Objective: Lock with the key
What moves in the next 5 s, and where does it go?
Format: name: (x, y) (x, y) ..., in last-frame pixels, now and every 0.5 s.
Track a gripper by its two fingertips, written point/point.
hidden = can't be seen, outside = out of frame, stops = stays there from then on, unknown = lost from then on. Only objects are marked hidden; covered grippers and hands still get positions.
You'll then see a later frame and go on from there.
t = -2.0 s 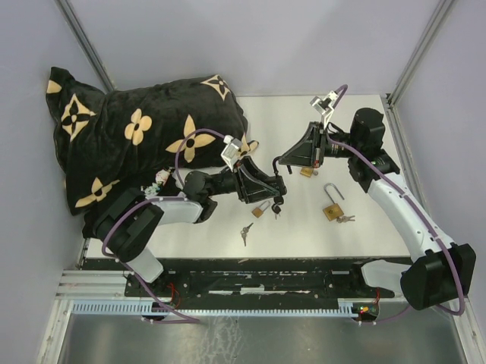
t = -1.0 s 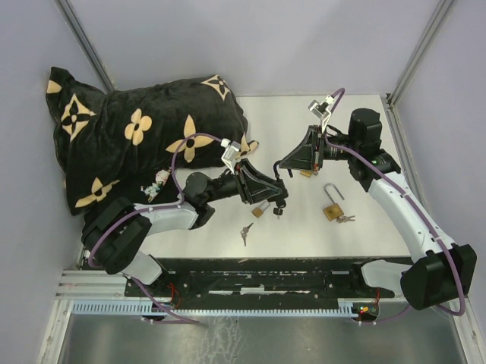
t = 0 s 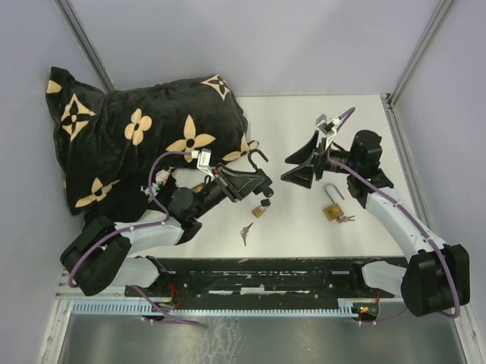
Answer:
black padlock: (260, 171) (256, 160) (256, 157) (253, 154) (253, 154) (253, 155) (253, 156) (253, 157) (259, 161) (262, 163) (260, 167)
black-headed keys: (267, 198) (268, 184) (267, 183) (268, 174) (269, 181) (268, 182) (267, 183) (265, 181) (270, 187) (272, 187) (274, 189)
robot's left gripper: (263, 174)/(264, 176) (259, 160)/(260, 162) (259, 158)/(260, 160) (258, 155)/(258, 157) (257, 154)/(258, 156) (257, 155)/(258, 157) (256, 157)/(257, 159) (256, 157)/(257, 159) (264, 162)/(264, 164) (268, 164)/(268, 166) (252, 162)/(254, 169)
robot's right gripper: (281, 176)/(285, 160) (266, 183)/(267, 167) (264, 176)/(265, 169) (264, 178)/(264, 169) (264, 177)/(265, 168) (264, 176)/(265, 168) (265, 176)/(265, 169) (265, 177)/(266, 169) (265, 178)/(266, 168) (265, 176)/(265, 171) (265, 178)/(265, 174)

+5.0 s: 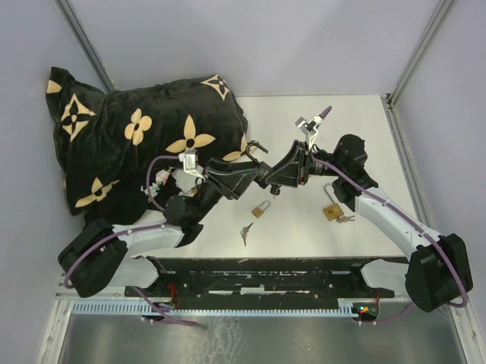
black padlock: (260, 166) (259, 172) (258, 178) (253, 185) (251, 191) (250, 195) (252, 198) (255, 200) (258, 203) (262, 206) (265, 202)
black-headed keys: (274, 189) (275, 192) (276, 195) (274, 203) (274, 207) (275, 209) (276, 210) (278, 210) (283, 212) (289, 214) (288, 211)
robot's left gripper: (256, 161)/(258, 168) (218, 162)/(233, 178) (235, 158)/(242, 181) (244, 162)/(244, 182) (244, 174)/(244, 182) (241, 180)/(241, 187) (242, 186)/(243, 193) (242, 186)/(243, 195) (248, 204)/(248, 206) (256, 210)/(256, 211) (261, 206)/(261, 207)
robot's right gripper: (265, 177)/(265, 173) (266, 182)/(266, 178) (266, 189)/(265, 184) (261, 195)/(260, 191) (260, 198)/(258, 195) (262, 202)/(260, 198) (263, 204)/(262, 200) (266, 206)/(264, 201) (270, 209)/(268, 203) (275, 210)/(274, 202) (278, 206)/(276, 199)

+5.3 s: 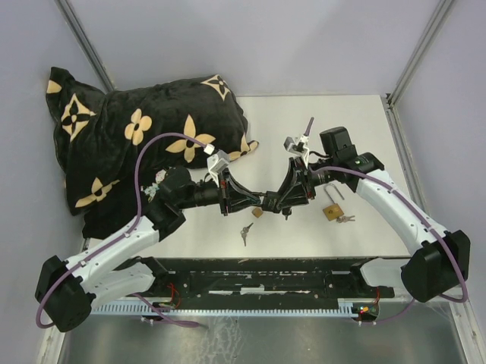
black-headed keys: (286, 210) (289, 204) (290, 199) (291, 198) (289, 196) (289, 196) (288, 198) (286, 198) (286, 198) (289, 191) (288, 192)
robot's left gripper: (261, 200)/(261, 201) (261, 195)/(262, 197) (261, 196)/(265, 206) (259, 192)/(264, 201) (264, 198)/(270, 205) (268, 199)/(270, 202) (268, 201)/(270, 203) (267, 200)/(270, 203) (267, 200)/(270, 203) (247, 196)/(251, 205) (254, 198)/(257, 203)
robot's right gripper: (275, 204)/(274, 198) (278, 194)/(276, 189) (278, 195)/(276, 189) (278, 194)/(277, 187) (275, 192)/(273, 186) (274, 193)/(272, 187) (273, 196)/(271, 187) (273, 201)/(270, 190) (272, 201)/(270, 194) (275, 192)/(273, 187) (275, 192)/(273, 186)

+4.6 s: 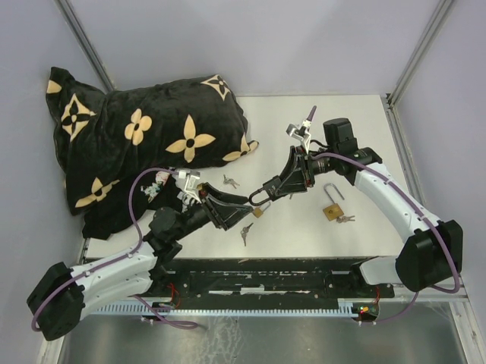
black padlock: (268, 191) (268, 191) (269, 190) (269, 190) (269, 192) (266, 192) (261, 191) (262, 187) (267, 184) (272, 182) (277, 176)
black-headed keys: (289, 190) (288, 192) (290, 191) (292, 191) hidden hidden (285, 194) (285, 193) (290, 192) (295, 189) (298, 185)
robot's left gripper: (248, 198)/(252, 206) (255, 198)/(257, 202) (259, 199)/(260, 200) (262, 200)/(262, 200) (266, 197)/(266, 197) (256, 201)/(257, 201) (251, 187)/(251, 187) (255, 181)/(255, 182) (260, 177)/(260, 178) (267, 176)/(267, 176) (273, 170)/(274, 170)
robot's right gripper: (275, 191)/(273, 186) (275, 191)/(273, 186) (275, 191)/(273, 186) (275, 192)/(273, 186) (271, 187)/(270, 182) (260, 192)/(258, 187) (263, 195)/(261, 190) (265, 190)/(263, 187) (269, 188)/(267, 185) (273, 185)/(271, 182) (276, 180)/(275, 178)

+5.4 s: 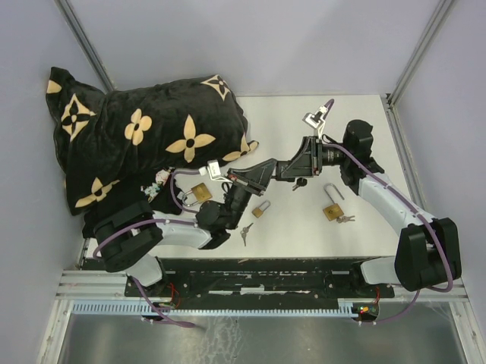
black padlock: (280, 171) (285, 172) (288, 179) (287, 186) (278, 186) (272, 184) (272, 188) (273, 191) (269, 190) (261, 182) (262, 179)
black-headed keys: (301, 180) (307, 182) (308, 193) (306, 201) (299, 197) (296, 201) (295, 199) (295, 199) (289, 200) (283, 186) hidden
robot's left gripper: (278, 162)/(278, 162) (283, 164)/(283, 164) (300, 162)/(301, 161) (288, 170)/(289, 170) (274, 182)/(278, 186) (253, 181)/(259, 183) (254, 183)/(257, 186) (264, 191)/(265, 191) (254, 190)/(254, 191) (252, 181)/(252, 181) (256, 179)/(257, 179)
robot's right gripper: (279, 174)/(278, 172) (284, 175)/(283, 174) (288, 179)/(286, 178) (280, 189)/(278, 188) (273, 186)/(272, 184) (268, 187)/(267, 184) (267, 192)/(266, 188) (268, 197)/(266, 193) (268, 190)/(264, 182) (266, 185)/(262, 171) (266, 182)/(261, 168)

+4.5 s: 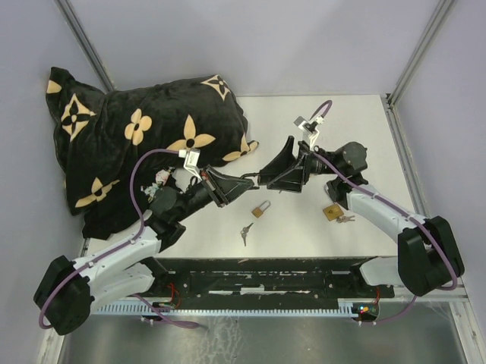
robot's left gripper: (253, 180)/(253, 180) (256, 178)/(257, 179) (251, 174)/(251, 174) (255, 173)/(255, 173) (256, 173)/(256, 173) (257, 176)/(258, 176) (256, 176)/(256, 176) (256, 176)/(256, 176) (254, 178)/(254, 179) (254, 178)/(255, 179) (241, 182)/(245, 185)

